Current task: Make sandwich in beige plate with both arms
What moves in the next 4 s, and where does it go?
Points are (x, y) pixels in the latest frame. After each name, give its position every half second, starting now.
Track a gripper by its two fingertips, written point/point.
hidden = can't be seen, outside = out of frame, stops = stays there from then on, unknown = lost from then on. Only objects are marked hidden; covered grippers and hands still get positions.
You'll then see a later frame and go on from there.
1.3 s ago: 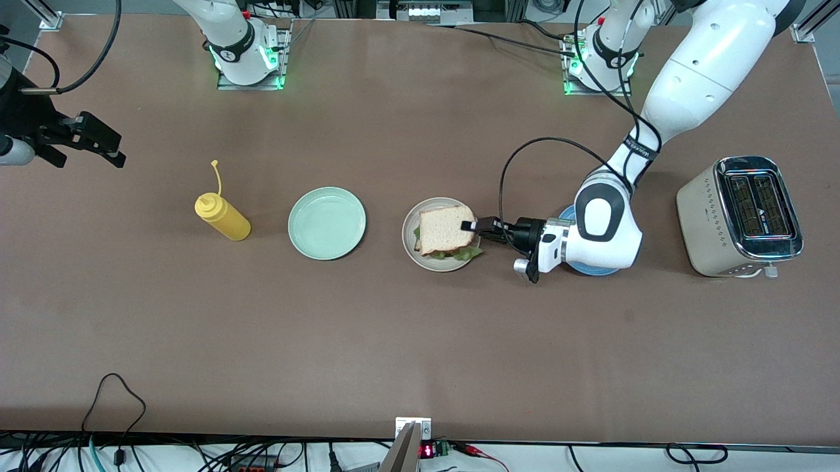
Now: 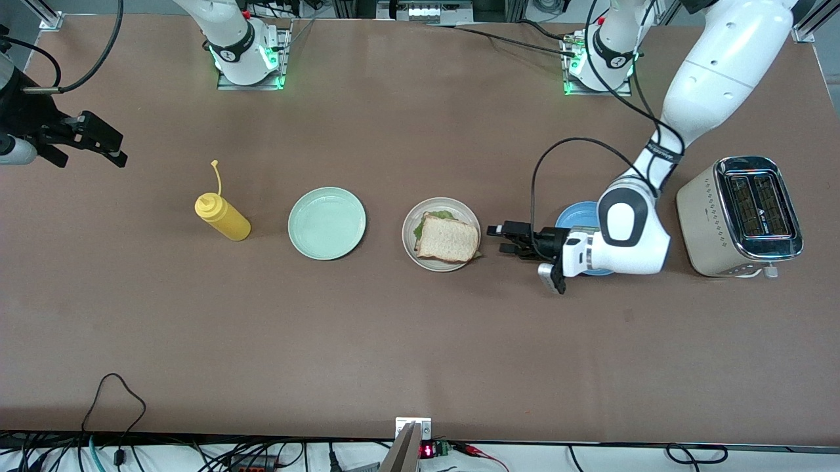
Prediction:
robot's left gripper: (488, 231)/(499, 247) (525, 221)/(542, 244) (569, 207)/(594, 227) (613, 190)/(655, 203) (675, 190)/(727, 193) (696, 160)/(751, 163) (694, 155)/(748, 159) stops

